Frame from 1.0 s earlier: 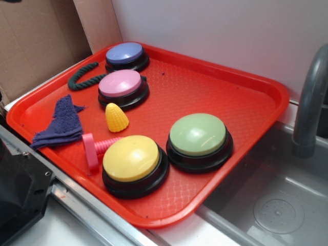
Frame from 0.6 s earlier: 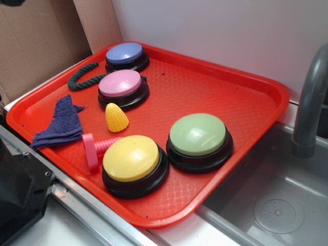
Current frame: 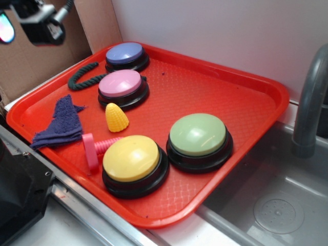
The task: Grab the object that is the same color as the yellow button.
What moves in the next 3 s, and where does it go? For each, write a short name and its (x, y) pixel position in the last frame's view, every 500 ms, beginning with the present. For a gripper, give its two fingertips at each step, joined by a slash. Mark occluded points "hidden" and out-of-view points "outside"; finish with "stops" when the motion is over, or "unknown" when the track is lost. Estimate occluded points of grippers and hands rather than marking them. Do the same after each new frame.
yellow toy corn: (116, 118) (116, 118) (116, 118) (116, 117) (117, 115) (102, 71) (87, 26)
robot's right gripper: (11, 40)/(51, 41) (44, 77)/(87, 67) (89, 110)/(128, 104) (105, 124)/(141, 120) (111, 121)/(137, 117) (110, 100)/(136, 98) (93, 37)/(120, 39)

